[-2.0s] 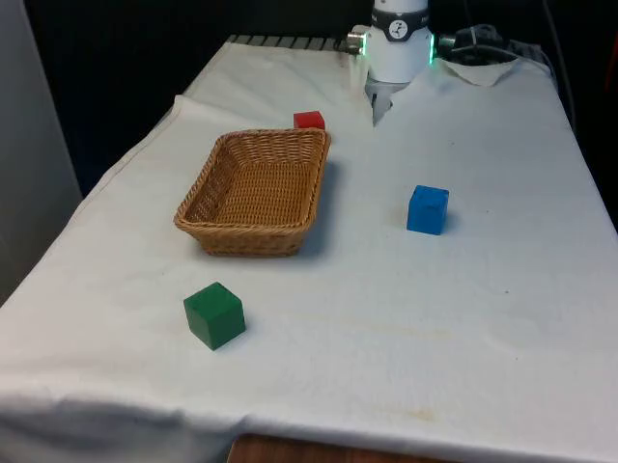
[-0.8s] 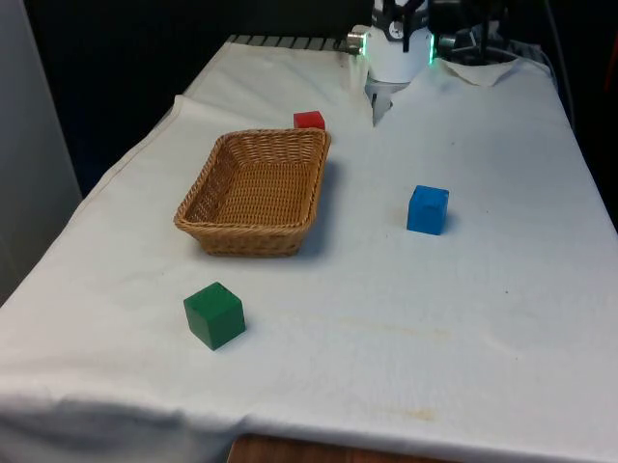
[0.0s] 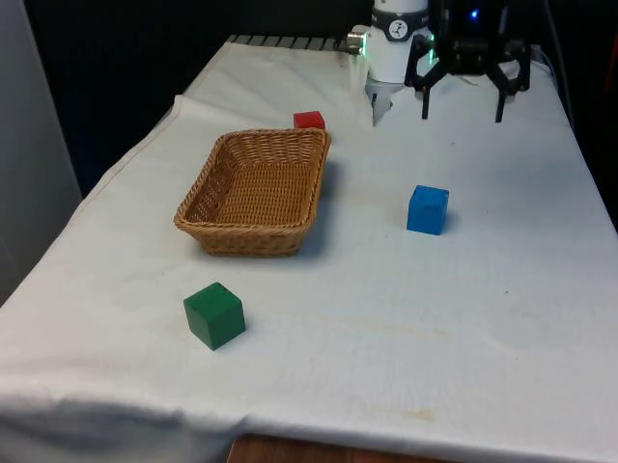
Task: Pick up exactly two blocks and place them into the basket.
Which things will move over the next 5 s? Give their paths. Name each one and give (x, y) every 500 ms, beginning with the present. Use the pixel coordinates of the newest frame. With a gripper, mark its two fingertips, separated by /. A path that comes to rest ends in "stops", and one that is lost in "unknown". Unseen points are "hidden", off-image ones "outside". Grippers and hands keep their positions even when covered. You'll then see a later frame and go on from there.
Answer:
blue block: (428, 209) (428, 209) (428, 209) (433, 210) (435, 210) (435, 210) (436, 211) (446, 211) (450, 192) (444, 167) (420, 155)
gripper: (425, 118)/(498, 121) (410, 153)/(481, 159) (404, 180)/(472, 187) (414, 201)/(474, 208) (417, 201)/(478, 208) (414, 194)/(482, 199) (413, 211)/(475, 216) (425, 219)/(465, 222) (429, 200)/(470, 203) (423, 176)/(465, 179) (398, 164)/(439, 168)

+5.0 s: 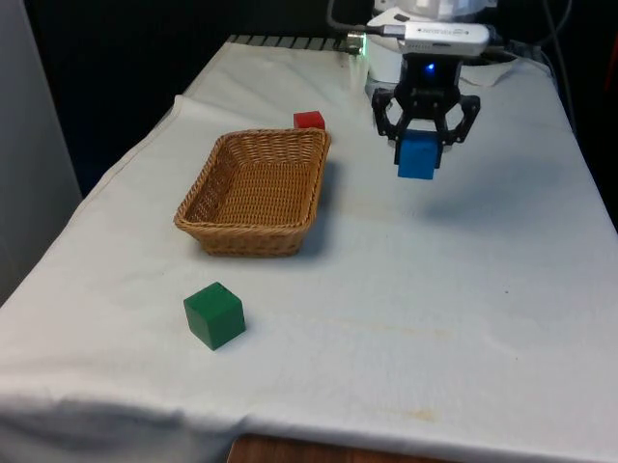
blue block: (418, 154) (380, 147) (351, 144) (321, 139) (291, 135) (275, 142) (276, 165) (281, 168) stops
gripper: (397, 163)/(437, 167) (360, 155)/(400, 160) (331, 152)/(371, 157) (303, 148)/(342, 151) (275, 143)/(311, 146) (260, 148)/(295, 153) (260, 170)/(295, 176) (249, 165)/(304, 173) (245, 153)/(302, 159) (240, 138)/(301, 143) (236, 132)/(299, 138)

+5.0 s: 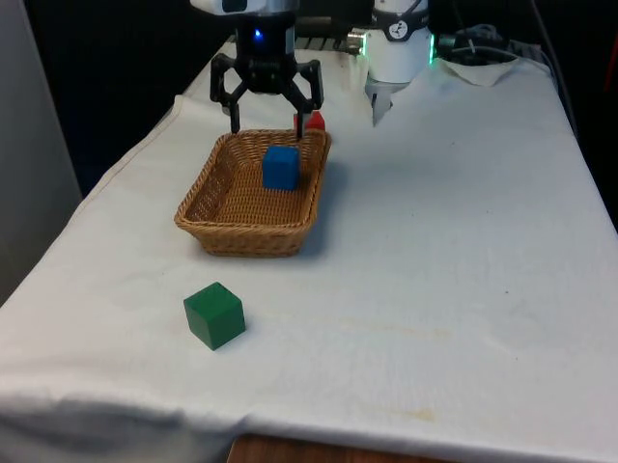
green block: (214, 315) (214, 315) (214, 315) (214, 315) (214, 315) (214, 315) (214, 315) (214, 315) (214, 315) (213, 321) (226, 327)
gripper: (236, 132)/(299, 138) (226, 136)/(295, 145) (216, 151)/(288, 164) (234, 183)/(307, 198) (253, 228)/(327, 236) (238, 256)/(312, 264) (226, 272)/(298, 280) (213, 288)/(284, 296) (204, 291)/(276, 299) (197, 300)/(271, 311) (209, 308)/(284, 316)

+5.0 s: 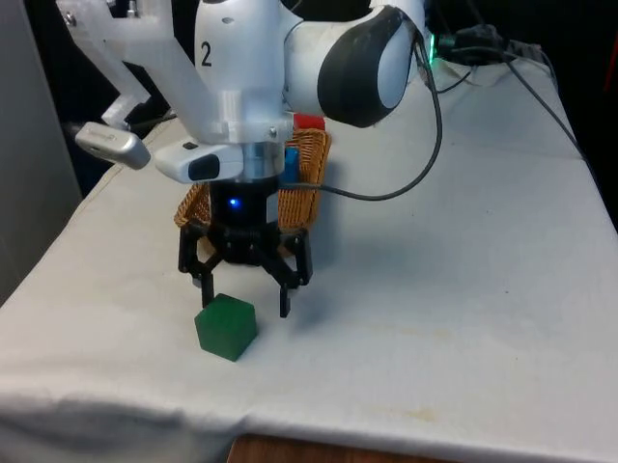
green block: (226, 327) (227, 328) (227, 328) (227, 328) (224, 308) (220, 261) (217, 214) (218, 163) (218, 143) (241, 159) (255, 166)
gripper: (209, 308)/(284, 316) (206, 316)/(281, 330) (204, 323)/(274, 339) (206, 327)/(258, 341) (204, 310)/(250, 322) (199, 264)/(247, 275) (195, 217)/(245, 228) (197, 169)/(246, 179) (196, 149)/(245, 158) (220, 164)/(266, 172) (234, 172)/(277, 179)

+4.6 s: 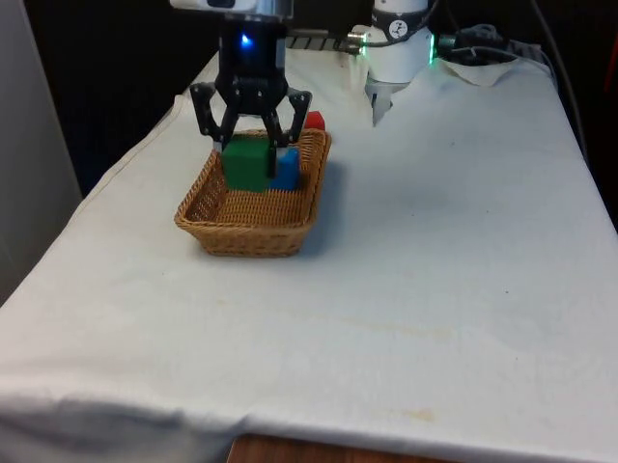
green block: (247, 163) (257, 167) (268, 174) (277, 186) (281, 195) stops
gripper: (226, 169)/(271, 176) (236, 173)/(279, 180) (249, 179)/(288, 184) (257, 188)/(297, 195) (253, 192)/(302, 200) (245, 178)/(306, 185) (252, 150)/(315, 155) (276, 136)/(342, 137) (301, 131)/(371, 131) (325, 142)/(397, 141) (346, 171)/(419, 170)

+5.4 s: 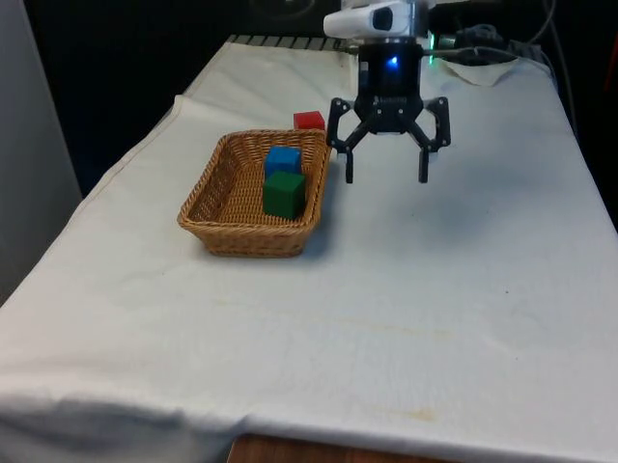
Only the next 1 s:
gripper: (350, 182)/(423, 182) (357, 192)/(431, 191) (346, 199)/(420, 201)

